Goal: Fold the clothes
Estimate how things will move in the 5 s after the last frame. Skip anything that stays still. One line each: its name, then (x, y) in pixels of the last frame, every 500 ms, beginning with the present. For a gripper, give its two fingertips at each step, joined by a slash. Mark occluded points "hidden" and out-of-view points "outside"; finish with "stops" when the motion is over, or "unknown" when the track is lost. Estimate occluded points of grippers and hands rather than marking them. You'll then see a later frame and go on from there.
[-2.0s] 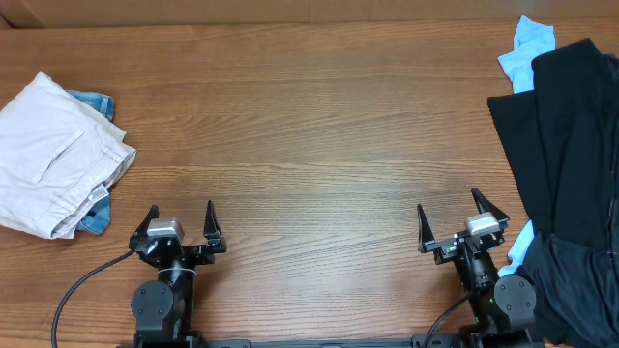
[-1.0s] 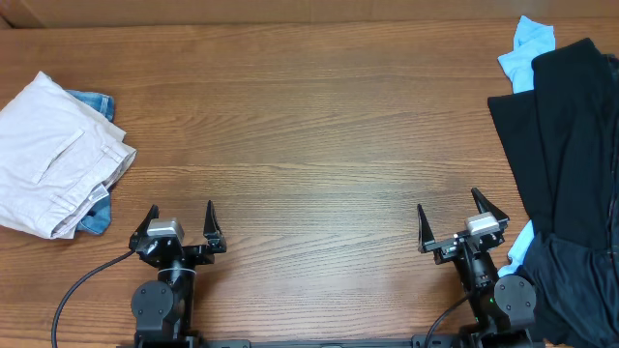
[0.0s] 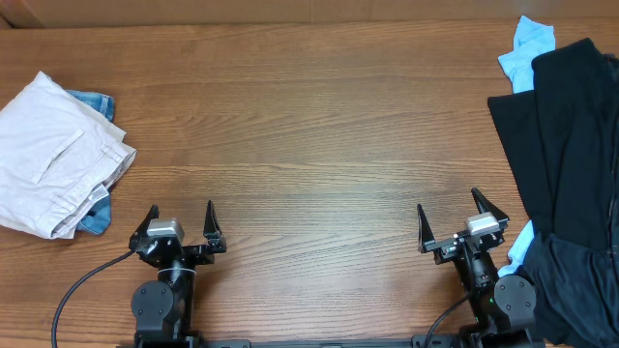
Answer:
black patterned jersey: (592, 227) (592, 227) (592, 227) (592, 227) (592, 227) (592, 227) (592, 227) (592, 227) (592, 227) (595, 215) (575, 174)
robot's left gripper: (156, 207)/(207, 202) (156, 207)/(207, 202) (157, 207)/(208, 201) (161, 208)/(212, 204) (147, 199)/(202, 193) (153, 180)/(207, 173) (157, 180)/(211, 174) (157, 177)/(211, 172) (157, 177)/(211, 171) (156, 172)/(210, 167) (156, 172)/(210, 167)
robot's right gripper: (422, 206)/(473, 191) (422, 206)/(473, 191) (422, 206)/(473, 191) (446, 198)/(500, 196) (476, 175)/(533, 187) (468, 174)/(521, 191) (534, 223)/(564, 266) (523, 250)/(544, 284) (534, 266)/(535, 267) (529, 233)/(530, 233) (428, 148)/(428, 148)

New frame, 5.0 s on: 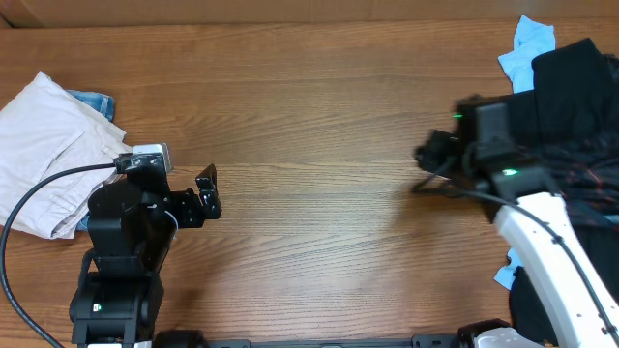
black patterned jersey: (575, 174) (527, 152) (513, 145) (501, 147) (501, 147) (501, 147) (482, 142) (394, 124) (346, 127) stops
plain black garment: (566, 184) (562, 188) (559, 189) (559, 189) (559, 189) (559, 189) (558, 190) stops
light blue garment: (549, 150) (546, 151) (542, 151) (542, 151) (542, 151) (542, 151) (540, 151) stops
robot's left gripper: (156, 172)/(210, 167) (154, 165)/(208, 160) (151, 157)/(207, 152) (234, 140)/(281, 147) (303, 174)/(342, 169) (324, 181)/(348, 171) (324, 165)/(324, 165) (169, 67)/(178, 60) (196, 122)/(229, 97) (255, 177)/(287, 158) (269, 169)/(269, 169)
robot's right gripper: (428, 148)/(428, 148) (326, 132)/(326, 132) (288, 136)/(314, 130) (393, 114)/(439, 123) (485, 113)/(532, 138) (486, 116)/(533, 142) (486, 118)/(533, 144) (486, 118)/(534, 144) stops

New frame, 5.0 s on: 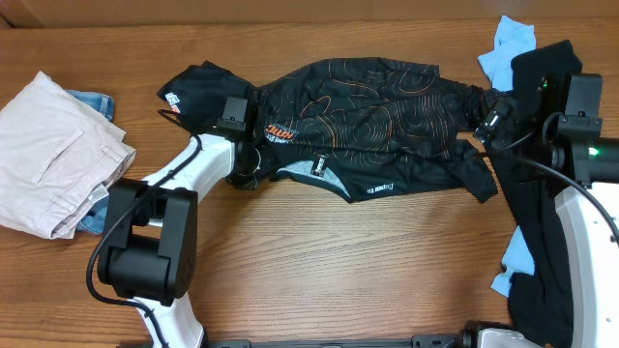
black patterned jersey: (342, 127) (295, 129) (294, 130) (292, 130) (292, 130) (287, 137) (286, 140) stops
robot's left gripper: (269, 169)/(269, 169) (128, 109)/(142, 93) (189, 183)/(223, 155) (240, 204)/(264, 188) (244, 197)/(245, 197) (183, 207)/(183, 206) (159, 204)/(159, 204) stops
robot's right gripper: (486, 123)/(533, 149) (486, 122)/(534, 148) (486, 123)/(534, 149) (485, 124)/(533, 150) (485, 124)/(533, 150) (468, 130)/(513, 154) (430, 143)/(467, 164) (393, 151)/(425, 162) (397, 154)/(419, 160) (410, 159)/(417, 161) (412, 167)/(420, 170)

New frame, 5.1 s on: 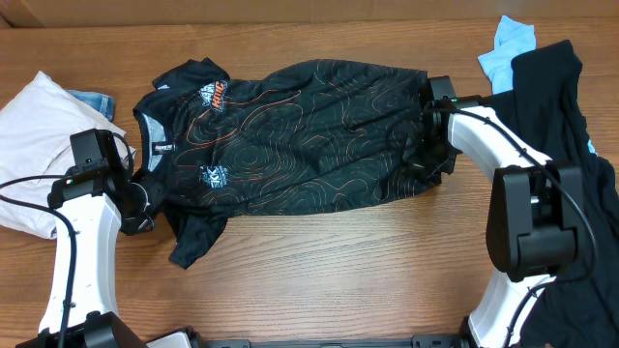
black patterned jersey: (285, 145) (285, 145) (285, 145) (285, 145) (285, 145) (285, 145) (285, 145) (285, 145) (285, 145) (285, 142) (285, 121)
robot's left gripper: (160, 204)/(160, 204) (159, 203)/(160, 202) (159, 203)/(160, 202) (158, 204)/(161, 201) (158, 208)/(163, 203) (140, 224)/(154, 210) (148, 222)/(162, 206) (164, 211)/(164, 211) (165, 214)/(165, 214) (174, 214)/(174, 214) (121, 142)/(122, 141)
robot's right gripper: (412, 168)/(420, 170) (409, 164)/(425, 169) (407, 157)/(423, 161) (406, 154)/(423, 159) (406, 158)/(423, 162) (407, 158)/(423, 163) (407, 159)/(423, 164) (407, 159)/(423, 164) (408, 159)/(422, 163) (419, 170)/(420, 170) (516, 105)/(516, 106)

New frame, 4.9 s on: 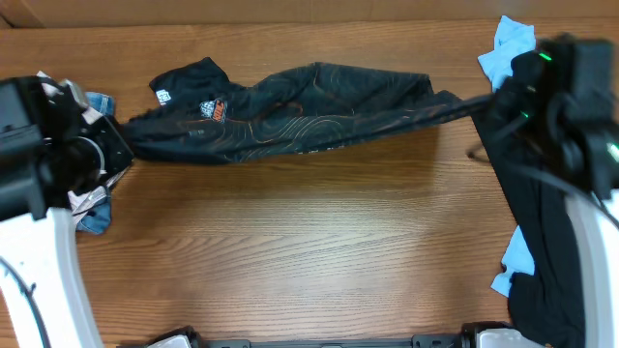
black patterned jersey: (282, 113) (305, 170) (294, 151) (291, 64) (308, 80) (318, 132) (303, 148) (299, 147) (299, 141) stops
robot's left gripper: (127, 144)/(127, 144) (56, 152)/(56, 152) (81, 43)/(81, 43) outside (172, 98)/(172, 98) (209, 208)/(209, 208) (170, 231)/(170, 231) (162, 224)/(162, 224) (153, 191)/(153, 191) (172, 166)/(173, 166) (166, 186)/(186, 167)
robot's right gripper: (505, 102)/(505, 102) outside (528, 37)/(529, 38) outside (535, 100)/(535, 100) (496, 193)/(496, 193) (493, 222)/(493, 222) (492, 199)/(492, 199) (477, 165)/(477, 166) (468, 156)/(468, 156) (457, 152)/(476, 161)

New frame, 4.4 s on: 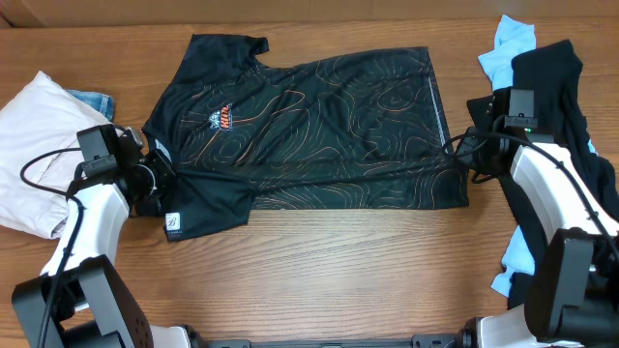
robot's left gripper: (172, 172)/(172, 172) (161, 172)/(182, 154) (170, 225)/(187, 209) (172, 220)/(173, 220) (161, 229)/(176, 216) (180, 223)/(180, 223) (181, 144)/(181, 144) (179, 156)/(191, 146) (167, 192)/(182, 180) (172, 202)/(188, 189) (171, 236)/(180, 229)
robot's right gripper: (469, 157)/(470, 157) (458, 149)/(476, 158) (457, 157)/(475, 166) (457, 158)/(475, 166) (457, 159)/(475, 167) (457, 159)/(475, 168) (457, 160)/(475, 168) (457, 160)/(475, 168) (453, 176)/(478, 187) (458, 200)/(460, 201) (474, 228)/(474, 228)

